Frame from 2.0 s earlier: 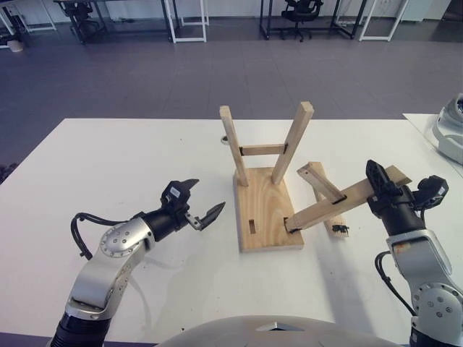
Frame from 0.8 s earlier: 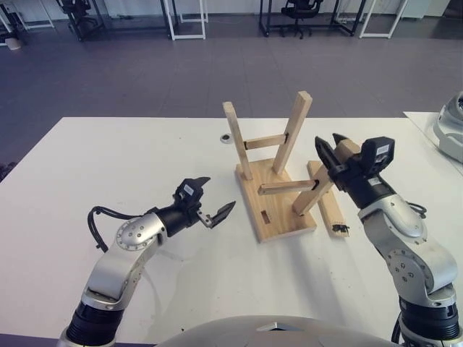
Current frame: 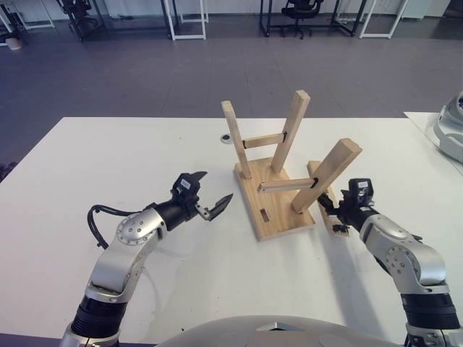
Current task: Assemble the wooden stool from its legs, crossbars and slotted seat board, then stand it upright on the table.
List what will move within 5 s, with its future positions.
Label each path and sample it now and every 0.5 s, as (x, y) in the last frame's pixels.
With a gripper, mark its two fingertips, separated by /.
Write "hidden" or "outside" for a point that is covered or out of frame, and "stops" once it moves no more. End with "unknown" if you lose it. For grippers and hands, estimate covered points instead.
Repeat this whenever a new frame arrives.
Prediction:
wooden stool seat with attached leg pair: (273, 175) (273, 175) (273, 175) (273, 175) (273, 175) (273, 175) (264, 174) (253, 173) (248, 172) stops
wooden leg with crossbar: (323, 177) (323, 177) (323, 177) (323, 177) (323, 177) (323, 177) (304, 179) (280, 182) (270, 183) stops
slotted wooden leg: (328, 198) (351, 143) (326, 58) (284, 32) (259, 41) (209, 129) (194, 160) (190, 172) (193, 175) (200, 172) (203, 172)
left gripper: (208, 172)/(233, 194) (208, 111)/(238, 130) (203, 29)/(238, 36) (202, 0)/(236, 0) (204, 0)/(234, 0) (187, 93)/(205, 94) (175, 127)/(190, 128) (165, 140)/(179, 141) (169, 144)/(183, 144) (183, 142)/(197, 140) (187, 142)/(201, 141)
right gripper: (318, 195)/(341, 190) (344, 162)/(366, 157) (322, 89)/(349, 70) (286, 68)/(315, 40) (273, 82)/(295, 52) (331, 148)/(346, 119) (319, 183)/(333, 158) (285, 207)/(298, 187) (256, 185)/(273, 162) (231, 131)/(254, 101) (222, 169)/(232, 139)

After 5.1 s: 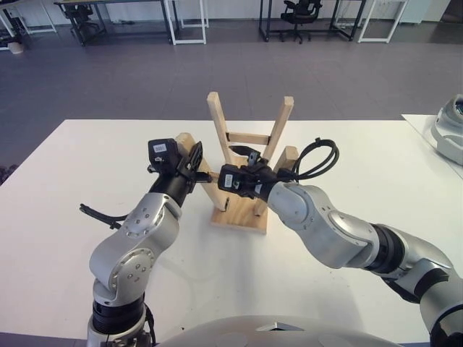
wooden stool seat with attached leg pair: (245, 171) (251, 170) (257, 170) (258, 169) (255, 175) (257, 186) (260, 190) (253, 183) (253, 194) (247, 206) (239, 210)
wooden leg with crossbar: (268, 181) (277, 181) (286, 181) (289, 181) (272, 192) (250, 211) (264, 211) (301, 191) (292, 172) (283, 162) (279, 169)
slotted wooden leg: (203, 172) (212, 173) (221, 173) (224, 173) (210, 174) (195, 176) (199, 183) (207, 190) (211, 172) (210, 160) (204, 162)
left gripper: (187, 142)/(201, 141) (208, 123)/(225, 128) (230, 104)/(248, 116) (239, 93)/(258, 107) (181, 76)/(203, 86) (142, 122)/(163, 136) (177, 207)/(192, 228) (183, 204)/(201, 221) (178, 197)/(197, 217) (178, 196)/(191, 222) (187, 209)/(193, 235)
right gripper: (221, 176)/(229, 147) (248, 150)/(262, 126) (276, 125)/(295, 105) (285, 115)/(306, 98) (268, 144)/(285, 123) (273, 170)/(287, 149) (300, 186)/(316, 170) (300, 222)/(313, 205) (311, 216)/(325, 198) (312, 221)/(322, 200) (296, 238)/(300, 215)

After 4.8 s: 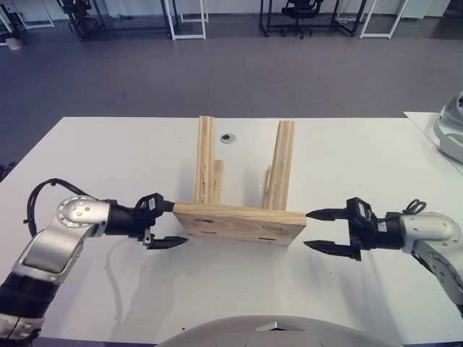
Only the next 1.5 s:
wooden stool seat with attached leg pair: (239, 210) (238, 210) (235, 202) (231, 195)
wooden leg with crossbar: (280, 169) (276, 168) (276, 205) (275, 242)
slotted wooden leg: (205, 162) (202, 163) (192, 196) (181, 230)
left gripper: (184, 207)/(189, 239) (192, 212)/(200, 229) (183, 194)/(191, 198) (174, 176)/(182, 168)
right gripper: (303, 242)/(305, 215) (285, 233)/(291, 215) (299, 216)/(308, 200) (313, 199)/(325, 185)

